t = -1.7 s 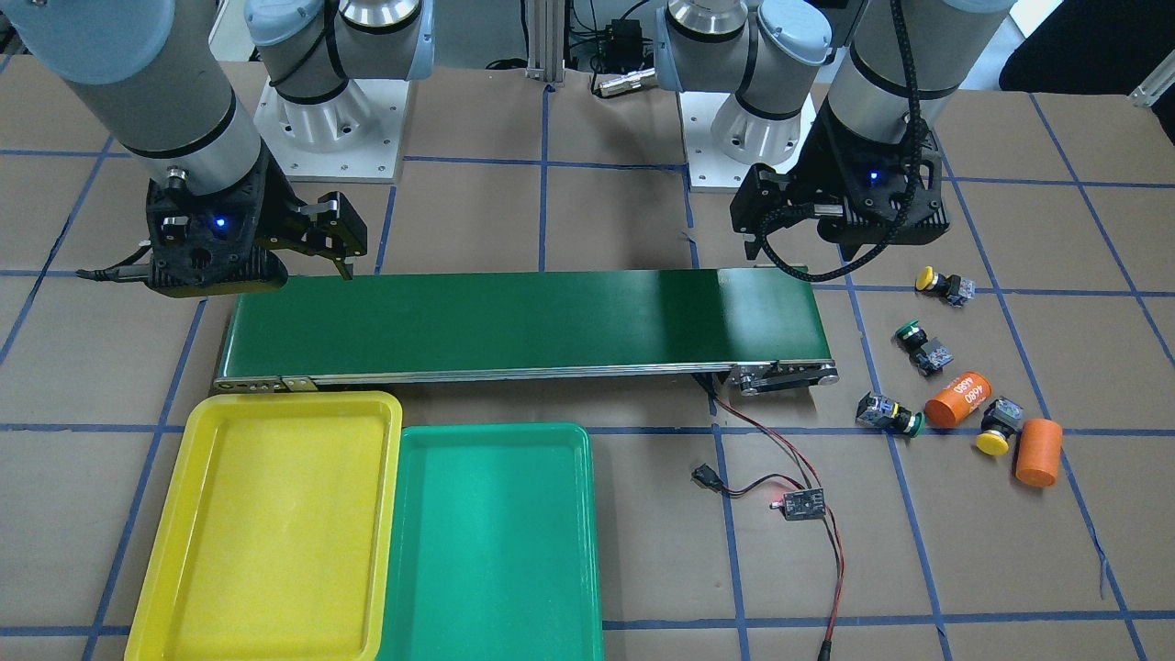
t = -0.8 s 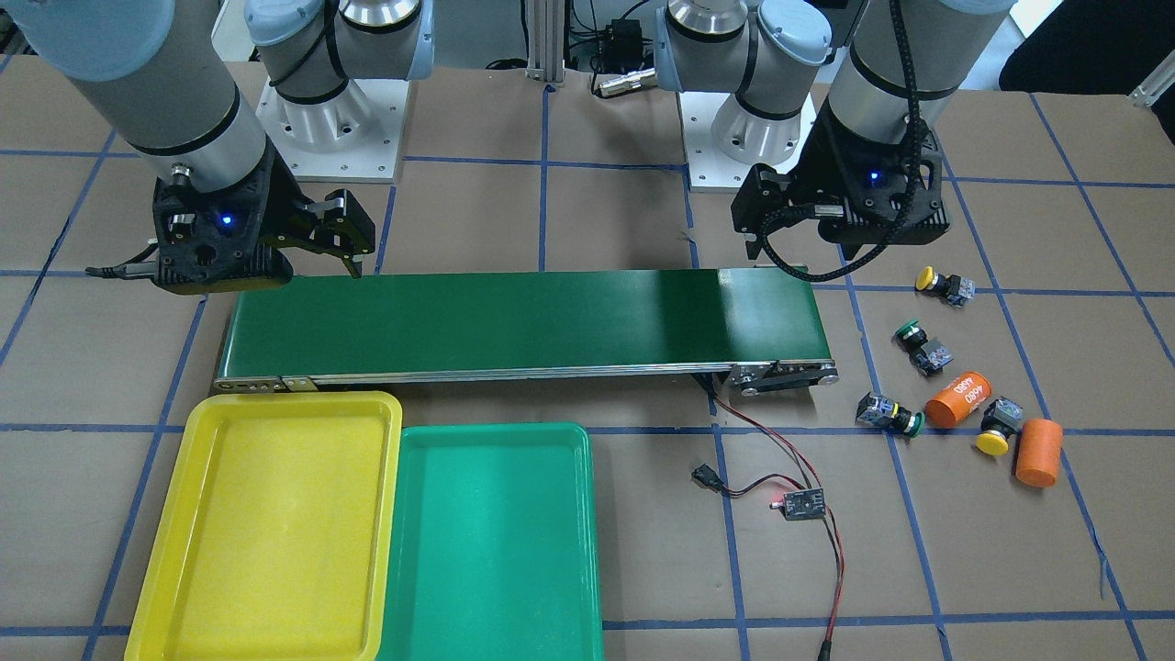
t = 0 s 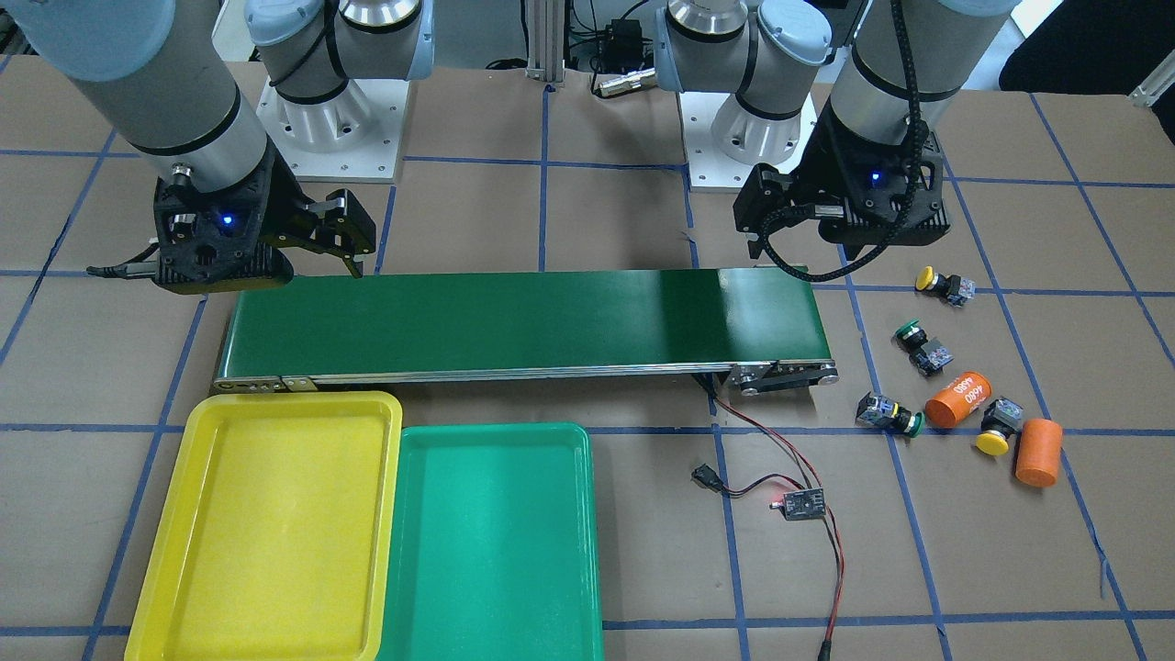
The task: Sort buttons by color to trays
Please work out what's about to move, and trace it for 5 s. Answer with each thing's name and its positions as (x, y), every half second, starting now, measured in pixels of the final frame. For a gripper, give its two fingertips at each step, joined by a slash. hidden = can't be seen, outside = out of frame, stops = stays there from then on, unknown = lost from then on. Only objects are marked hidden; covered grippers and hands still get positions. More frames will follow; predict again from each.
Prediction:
robot's left gripper: (842, 254)/(756, 251) (865, 255)/(778, 249) (890, 253)/(807, 244) (941, 255)/(864, 240) (975, 303)/(905, 277) (951, 363)/(890, 324) (938, 409)/(900, 354) (917, 442)/(910, 388) (885, 450)/(890, 400) (885, 441)/(887, 421) (896, 438)/(897, 418)

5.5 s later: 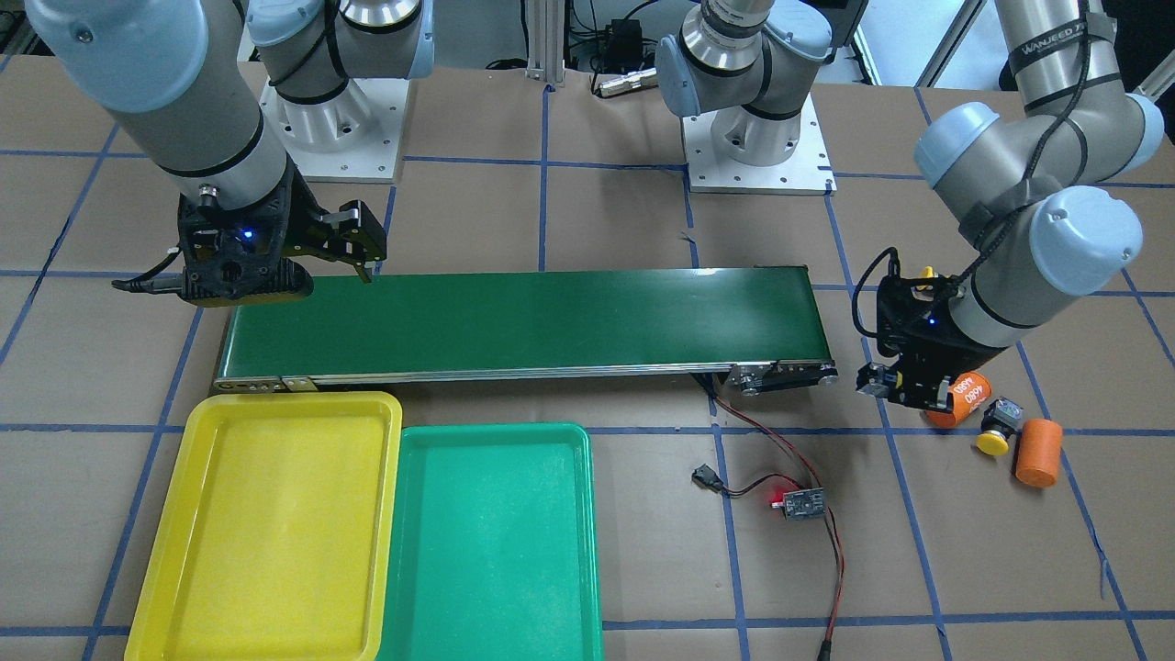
green push button: (890, 384) (827, 351) (767, 321) (757, 313) (748, 306) (736, 303) (723, 304) (709, 305) (698, 305) (686, 305) (673, 307)
robot's left gripper: (890, 400)/(889, 377) (795, 356)/(793, 334) (771, 332)/(767, 310) (765, 316)/(762, 295) (776, 324)/(768, 279) (883, 346)/(857, 286) (966, 379)/(927, 318) (975, 423)/(937, 366) (972, 438)/(937, 384) (956, 434)/(927, 385) (951, 417)/(934, 387)
robot's right gripper: (365, 275)/(277, 283) (366, 283)/(279, 278) (365, 291)/(284, 270) (362, 301)/(293, 261) (365, 305)/(315, 249) (385, 304)/(353, 239) (430, 298)/(407, 232) (422, 303)/(401, 237) (420, 311)/(402, 246) (423, 303)/(413, 242) (422, 307)/(415, 247)

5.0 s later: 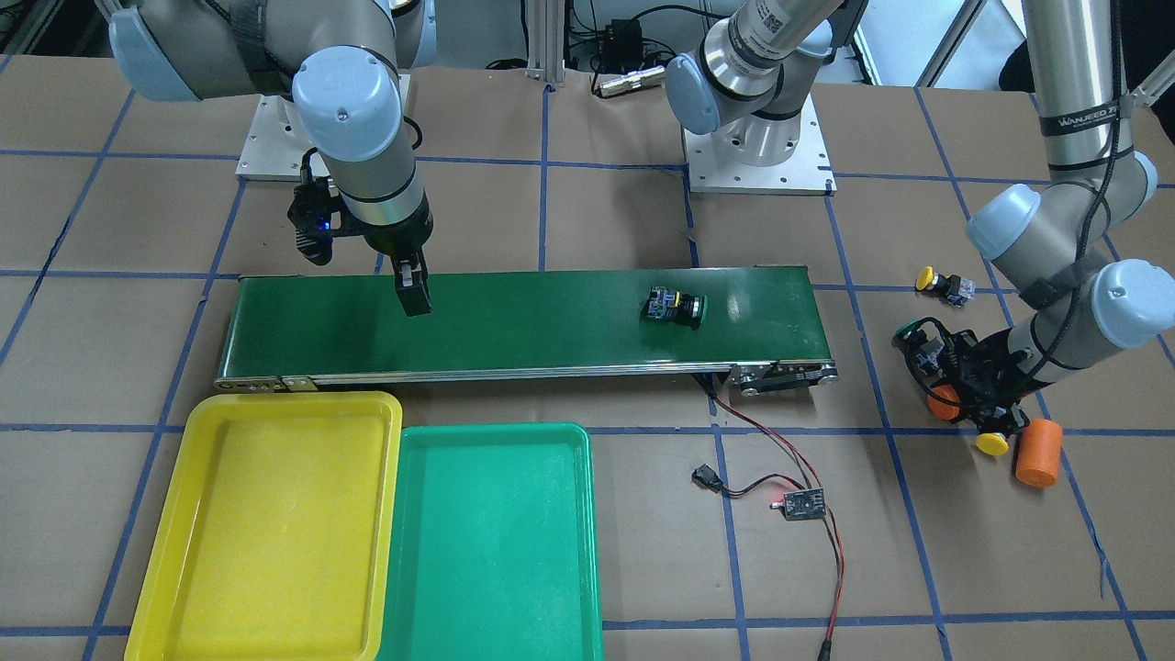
green push button: (674, 307) (661, 307) (649, 307) (636, 308) (622, 308) (609, 308) (596, 308) (582, 309) (568, 310) (554, 310) (540, 310)
orange cylinder marked 4680: (958, 393) (891, 358) (824, 323) (768, 305) (720, 295) (709, 302) (698, 310) (685, 313) (671, 313) (657, 314) (643, 315)
robot's left gripper: (951, 418)/(934, 388) (916, 389)/(902, 357) (810, 346)/(805, 312) (734, 313)/(731, 282) (720, 311)/(717, 266) (777, 327)/(760, 270) (872, 335)/(834, 283) (921, 345)/(865, 313) (936, 344)/(880, 332) (946, 346)/(891, 340) (945, 350)/(894, 346)
robot's right gripper: (423, 306)/(415, 246) (426, 318)/(421, 258) (430, 319)/(425, 260) (434, 320)/(428, 261) (442, 317)/(436, 258) (459, 315)/(451, 258) (461, 322)/(453, 265) (461, 328)/(454, 272) stops

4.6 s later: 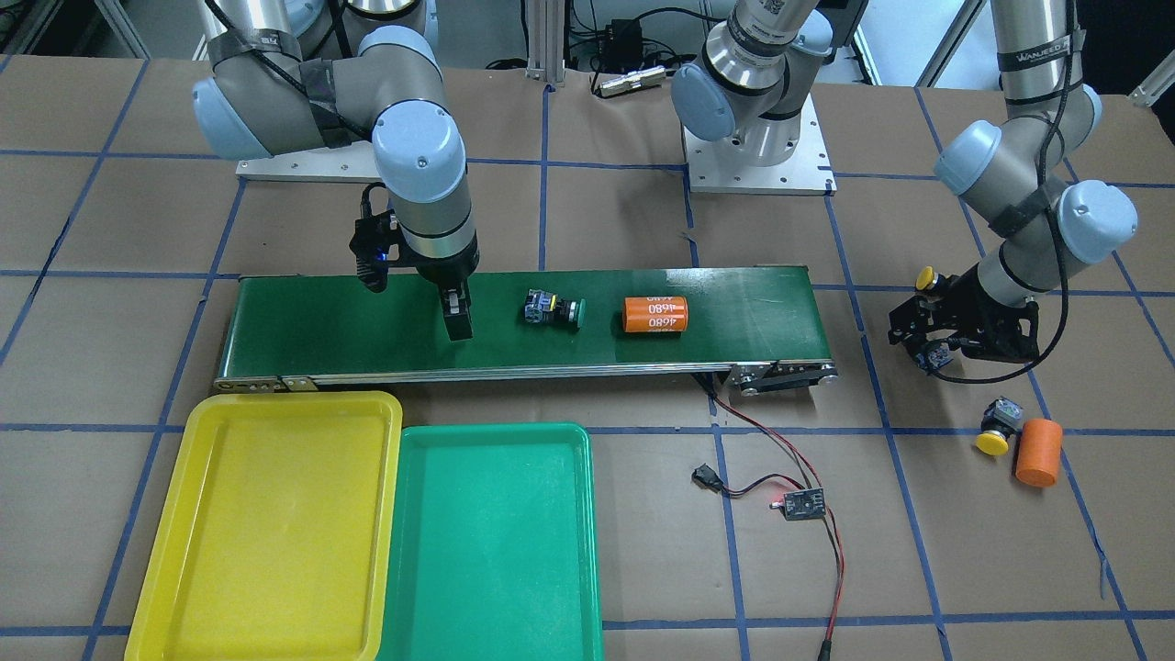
green push button: (553, 310) (539, 310) (525, 310) (511, 311) (498, 311) (484, 312) (471, 313) (459, 315) (446, 317) (441, 327) (446, 389)
orange cylinder marked 4680: (655, 314) (641, 315) (627, 315) (613, 316) (599, 316) (586, 316) (572, 316) (558, 317) (544, 317) (529, 318) (515, 318)
green push button: (923, 347) (929, 348) (934, 349) (902, 340) (835, 324) (768, 308) (725, 302) (710, 306) (695, 311) (681, 313) (668, 314)
robot's left gripper: (944, 346)/(890, 340) (948, 351)/(896, 348) (938, 353)/(915, 352) (922, 360)/(896, 351) (870, 336)/(849, 317) (776, 322)/(766, 299) (723, 319)/(720, 294) (737, 337)/(730, 283) (843, 350)/(828, 293) (932, 333)/(926, 279) (969, 328)/(961, 276)
robot's right gripper: (462, 330)/(455, 273) (456, 333)/(451, 276) (454, 334)/(449, 276) (449, 335)/(443, 278) (444, 336)/(437, 279) (443, 335)/(436, 278) (443, 335)/(437, 278) (446, 334)/(439, 280) (447, 335)/(444, 302) (444, 335)/(442, 315) (459, 425)/(456, 403)

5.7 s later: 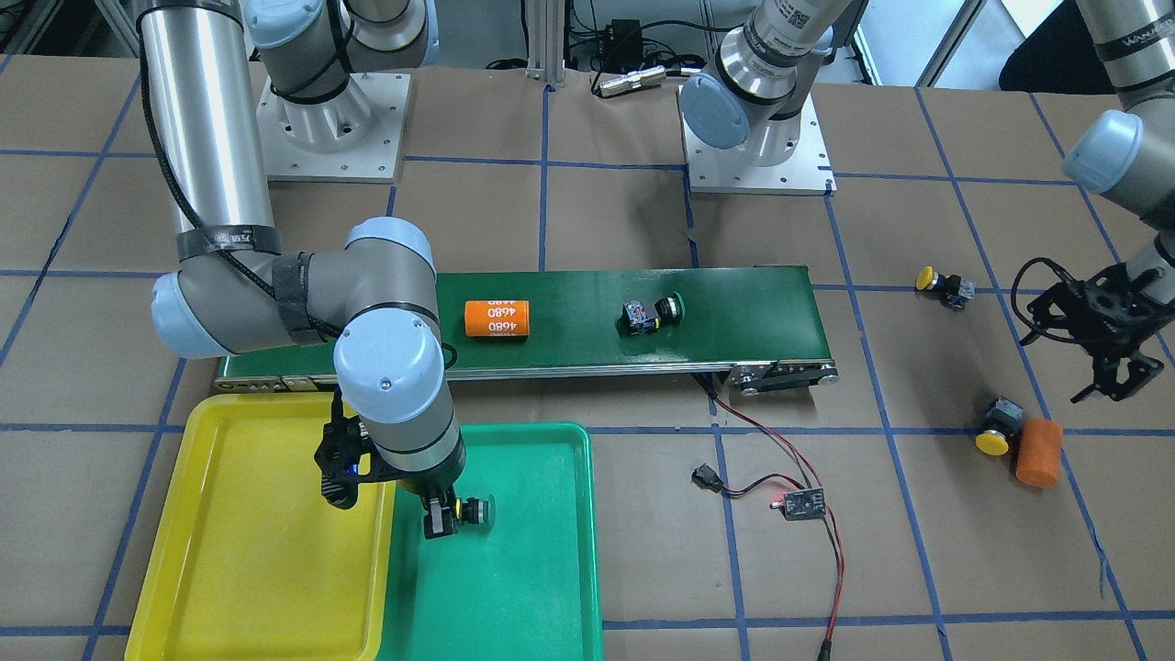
orange cylinder marked 4680: (496, 318) (482, 319) (469, 319) (456, 319) (443, 320) (429, 321) (415, 321) (398, 321) (381, 321) (365, 321) (354, 321)
green push button: (650, 314) (638, 316) (625, 316) (613, 316) (600, 316) (587, 316) (572, 316) (558, 317) (544, 317) (530, 318) (517, 318)
plain orange cylinder: (1039, 452) (1039, 452) (1039, 452) (1040, 453) (1019, 423) (986, 379) (918, 333) (842, 321) (767, 308) (701, 301) (689, 319)
robot's left gripper: (1068, 398)/(1021, 346) (1085, 440)/(1030, 392) (1065, 459)/(1012, 411) (1061, 464)/(1023, 430) (1056, 462)/(1029, 438) (1031, 423)/(1008, 394) (902, 347)/(892, 315) (757, 307)/(755, 277) (729, 315)/(726, 281) (759, 330)/(749, 277) (853, 348)/(827, 295)
robot's right gripper: (448, 517)/(446, 481) (427, 529)/(424, 468) (398, 463)/(387, 397) (386, 388)/(373, 323) (389, 340)/(380, 280) (395, 357)/(388, 298) (395, 361)/(389, 301) (401, 349)/(393, 289) (404, 340)/(397, 281) stops

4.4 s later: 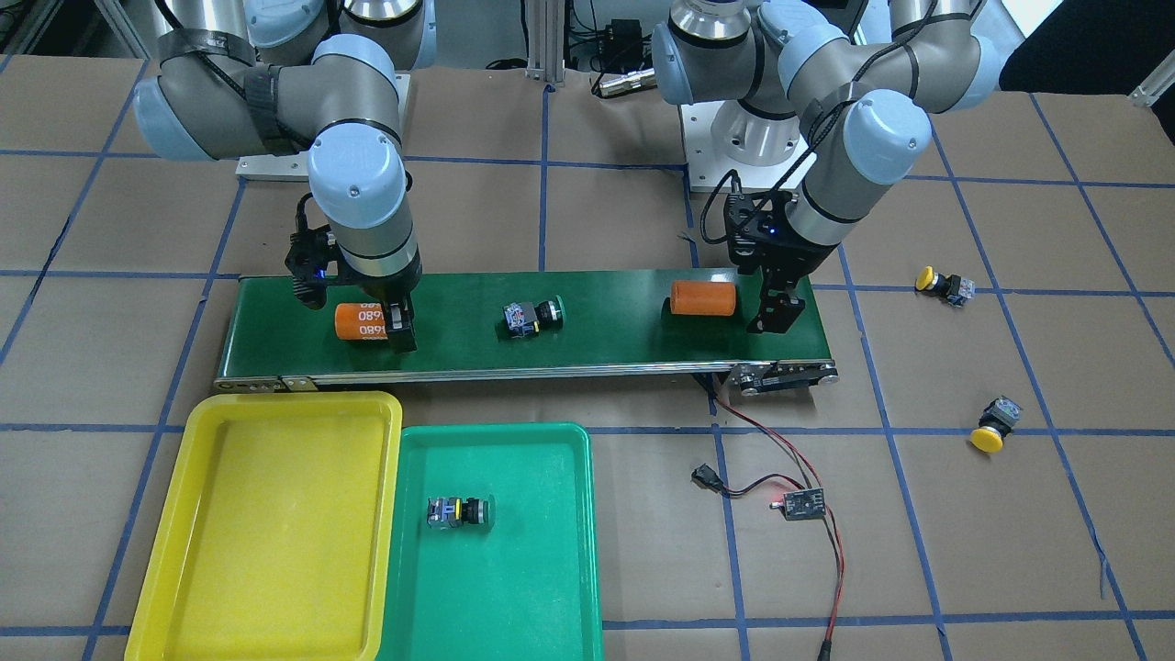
orange cylinder marked 4680: (367, 321) (356, 321) (341, 323) (327, 323) (312, 323) (297, 323) (282, 323) (267, 323) (253, 323) (236, 324) (208, 332)
green push button: (532, 318) (519, 318) (504, 318) (491, 318) (477, 319) (463, 319) (449, 319) (437, 317) (425, 314) (417, 322) (430, 384)
plain orange cylinder: (703, 297) (692, 317) (677, 309) (663, 309) (650, 312) (637, 311) (623, 310) (610, 311) (596, 312) (582, 312) (567, 312)
yellow push button: (995, 424) (995, 424) (995, 424) (995, 424) (995, 424) (989, 415) (983, 405) (881, 363) (771, 320) (677, 283) (662, 288)
robot's left gripper: (751, 329)/(743, 275) (837, 344)/(813, 290) (955, 391)/(913, 336) (1028, 443)/(973, 392) (1027, 444)/(975, 398) (1006, 424)/(965, 389) (991, 405)/(969, 384) (919, 370)/(905, 343) (787, 327)/(785, 301) (695, 300)/(701, 277) (741, 322)/(742, 273)
robot's right gripper: (405, 339)/(398, 280) (411, 335)/(404, 276) (409, 337)/(403, 278) (406, 340)/(404, 280) (407, 339)/(407, 279) (408, 338)/(407, 279) (408, 338)/(407, 279) (408, 339)/(408, 279) (409, 339)/(408, 281) (412, 327)/(411, 299) (412, 338)/(412, 312)

